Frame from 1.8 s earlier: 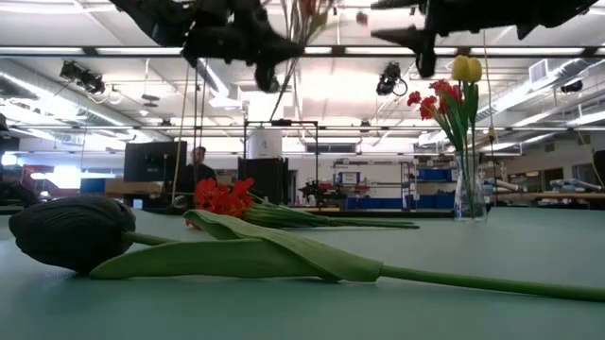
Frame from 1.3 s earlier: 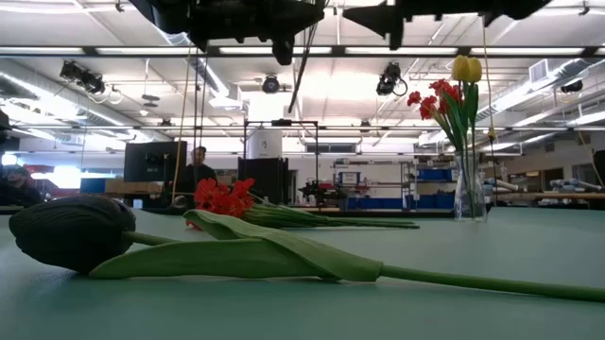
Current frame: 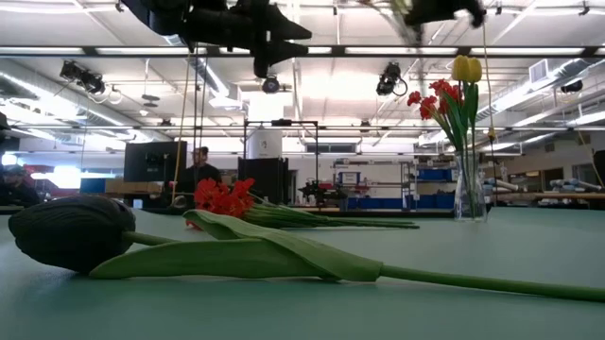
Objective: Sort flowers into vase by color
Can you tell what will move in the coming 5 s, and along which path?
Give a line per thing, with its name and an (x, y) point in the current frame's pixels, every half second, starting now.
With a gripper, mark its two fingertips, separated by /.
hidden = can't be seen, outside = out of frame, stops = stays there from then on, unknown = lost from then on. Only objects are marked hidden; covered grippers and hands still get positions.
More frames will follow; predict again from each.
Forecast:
red flower sprig: (398, 9) (469, 19) (509, 30) (491, 51) (467, 77) (461, 96) (463, 103) (469, 107) (475, 107) (481, 107) (485, 107)
robot's left gripper: (309, 50)/(312, 36) (308, 52)/(311, 38) (306, 54)/(310, 42) (306, 56)/(310, 44) (304, 66)/(308, 55) (304, 67)/(307, 56) (304, 66)/(307, 55) (304, 67)/(308, 55) (304, 66)/(308, 54) (303, 69)/(307, 57) (301, 73)/(306, 60)
robot's right gripper: (407, 22)/(408, 22) (494, 11)/(496, 11) (517, 28)/(518, 28) (491, 40)/(492, 40) (468, 62)/(469, 63) (455, 66)/(469, 67) (458, 64)/(472, 64) (467, 70)/(480, 72) (481, 66)/(495, 69) (482, 43)/(501, 48) outside/(453, 10)

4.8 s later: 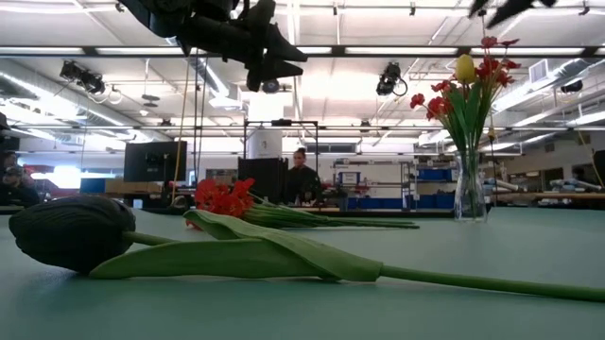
robot's left gripper: (302, 72)/(307, 59) (302, 68)/(307, 53) (295, 69)/(301, 55) (275, 100)/(279, 92) (264, 112)/(268, 105) (280, 101)/(287, 90) (290, 74)/(302, 52) (229, 85)/(249, 58) (195, 111)/(216, 88) (53, 96)/(52, 64) (60, 78)/(45, 39)
robot's right gripper: (466, 16)/(483, 27) outside outside outside outside outside/(394, 0) outside outside/(427, 9) (415, 6)/(425, 34) (397, 55)/(416, 82) (408, 152)/(429, 178)

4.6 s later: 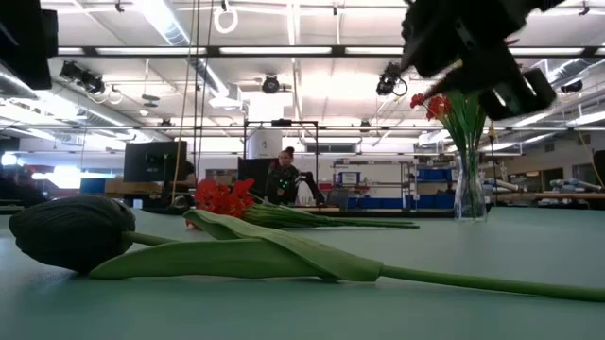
black tulip with green stem: (251, 250) (251, 250) (251, 250) (244, 251) (261, 182) (301, 76) hidden hidden hidden hidden (313, 3)
robot's left gripper: (45, 92)/(40, 58) (59, 73)/(43, 30) (63, 68)/(43, 24) (48, 64)/(25, 14) (106, 73)/(111, 35) (169, 41)/(176, 8) (271, 4)/outside outside outside outside outside
robot's right gripper: (398, 76)/(419, 103) (410, 136)/(424, 167) (339, 133)/(333, 162) (366, 276)/(356, 273) (343, 215)/(343, 215) (331, 15)/(331, 15) outside outside outside outside outside

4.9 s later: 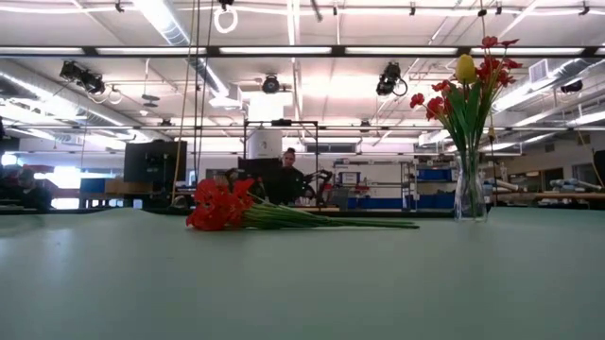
black tulip with green stem: (313, 3) hidden (264, 11) (358, 8) hidden hidden hidden hidden hidden hidden hidden

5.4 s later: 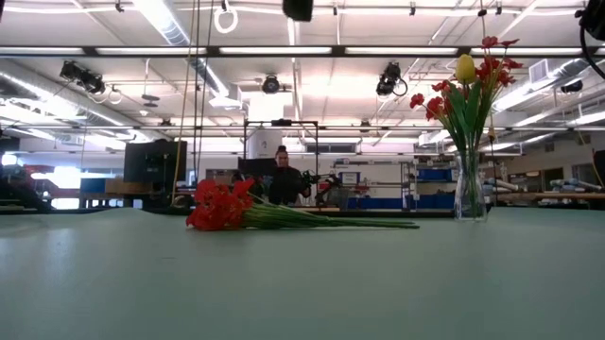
robot's left gripper: outside outside outside outside (552, 4)/outside (558, 1)/outside (546, 17)/outside (539, 29)/outside (539, 35)/outside stops

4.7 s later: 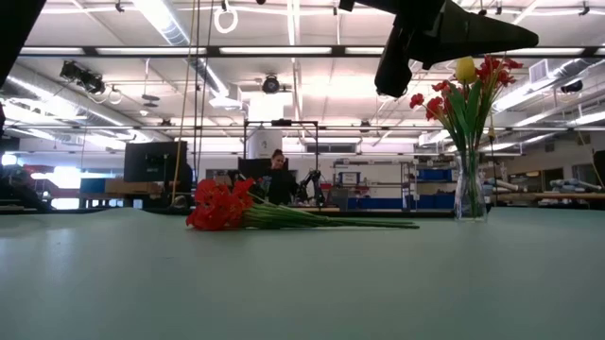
black tulip with green stem: hidden hidden hidden hidden hidden hidden (539, 17) (518, 218) stops
robot's left gripper: (540, 36)/outside (539, 37)/outside (540, 36)/outside (536, 40)/outside (525, 51)/(575, 1) (524, 52)/(575, 0) (519, 64)/(568, 13) (411, 96)/(451, 59) (463, 41)/outside (504, 33)/outside (506, 34)/outside
robot's right gripper: outside outside outside outside outside outside (523, 41)/(499, 67) (585, 94)/(573, 131) outside outside outside

